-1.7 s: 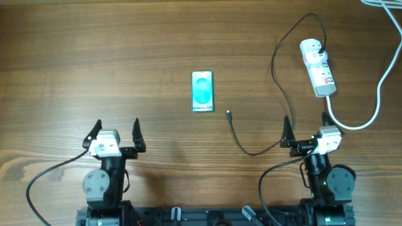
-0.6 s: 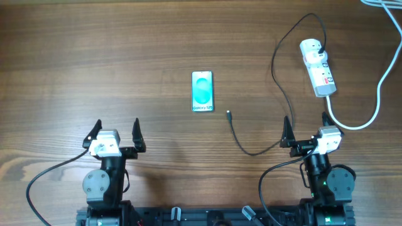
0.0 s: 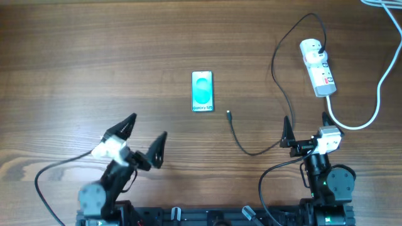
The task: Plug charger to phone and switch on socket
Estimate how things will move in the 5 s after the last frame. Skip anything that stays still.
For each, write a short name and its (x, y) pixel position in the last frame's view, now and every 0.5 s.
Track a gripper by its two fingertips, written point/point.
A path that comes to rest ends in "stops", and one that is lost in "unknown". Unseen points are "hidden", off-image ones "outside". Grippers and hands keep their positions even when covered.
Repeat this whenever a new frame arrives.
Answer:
robot's left gripper: (136, 114)/(164, 131) (123, 112)/(156, 141) (136, 83)/(162, 111) (156, 67)/(190, 63) (176, 84)/(209, 80) (185, 88)/(214, 85) (192, 83)/(221, 82) (191, 93)/(218, 92) (190, 91)/(217, 91) (189, 92)/(216, 91) (189, 94)/(213, 93)

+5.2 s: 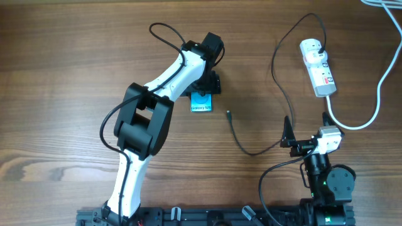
Galaxy S25 phone with blue screen: (201, 91) (200, 92) (199, 94) (201, 92) (204, 86) (205, 77) (204, 64) (204, 62) (204, 62) hidden hidden
robot's left gripper: (189, 94)/(213, 93) (191, 94)/(211, 93) (191, 95)/(210, 95) (189, 100)/(209, 100) (195, 101)/(213, 93) (206, 78)/(210, 57) (204, 72)/(206, 50) stops
robot's right gripper: (287, 117)/(322, 113) (287, 117)/(322, 113) (287, 117)/(322, 113) (287, 117)/(322, 113) (287, 117)/(322, 113) (287, 117)/(322, 113) (283, 120)/(279, 121) (303, 122)/(306, 111) (220, 94)/(258, 86) (187, 68)/(224, 69) (196, 62)/(220, 64)

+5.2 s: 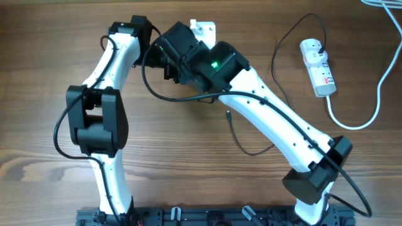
Galaxy S25 phone with blue screen: hidden hidden hidden hidden hidden hidden (205, 60) (202, 59) (202, 60) (200, 58) (195, 61)
robot's left gripper: (203, 73)/(205, 48) (203, 73)/(205, 48) (203, 73)/(205, 48) (203, 71)/(205, 45) (207, 71)/(208, 50) (206, 68)/(209, 45) (204, 65)/(206, 45) (203, 66)/(206, 48) (204, 64)/(206, 48) (205, 57)/(205, 56) (199, 60)/(199, 60)
robot's right gripper: (192, 64)/(210, 64) (197, 64)/(209, 63) (202, 62)/(208, 62) (210, 60)/(211, 60) (227, 56)/(228, 58) (217, 55)/(217, 57) (213, 56)/(213, 57) (210, 56)/(211, 58) (210, 57)/(210, 59) (200, 44)/(209, 71) (258, 66)/(300, 77)

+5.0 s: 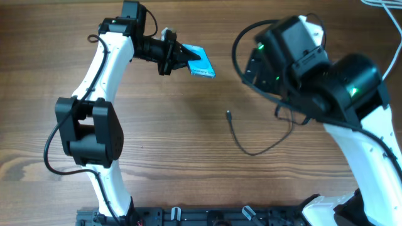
Galaxy S25 phone with blue screen: (199, 61) (144, 61) (135, 64) (134, 65) (134, 65) (141, 55) (176, 45) (191, 43) stops
black charger cable plug: (229, 116) (229, 116) hidden hidden hidden hidden (200, 97) (200, 88) (200, 83) stops
robot's left gripper: (199, 60)/(199, 60) (144, 60)/(144, 60) (131, 65)/(132, 65) (131, 65)/(132, 65) (131, 65)/(132, 65) (134, 62)/(134, 62) (178, 41)/(178, 41) (193, 43)/(194, 42) stops
robot's right gripper: (254, 65)/(297, 77) (235, 111)/(265, 113) (225, 120)/(241, 118) (228, 121)/(236, 119) (229, 122)/(234, 121) (230, 123)/(230, 123) (208, 109)/(209, 109) (200, 96)/(200, 96) stops

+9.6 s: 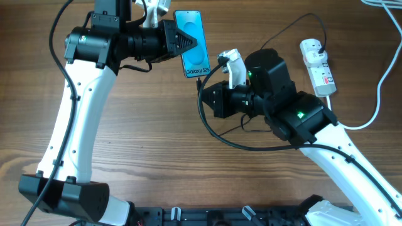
Galaxy S25 phone with blue screen: (192, 44) (192, 44) (190, 45) (186, 45) (183, 54) (185, 68) (208, 85) (209, 88) (212, 89) stops
black charger cable plug: (199, 84) (199, 84) (197, 83) (194, 83) (190, 91) (189, 102) (209, 110) (210, 113) (214, 114) stops
robot's left gripper: (194, 43)/(194, 43) (194, 44)/(194, 44) (193, 44)/(194, 44) (189, 46)/(189, 46) (194, 56)/(195, 56) (182, 69)/(182, 69) (209, 85)/(209, 85) (208, 87)/(210, 87) (206, 89)/(208, 88) (197, 95)/(201, 94) (158, 54)/(191, 49)
robot's right gripper: (200, 94)/(201, 94) (200, 94)/(200, 93) (199, 91)/(199, 91) (194, 90)/(195, 90) (195, 75)/(198, 75) (212, 76)/(237, 82) (221, 83)/(249, 92) (222, 85)/(250, 94) (222, 86)/(250, 95) (227, 94)/(257, 101) (348, 44)/(379, 64)

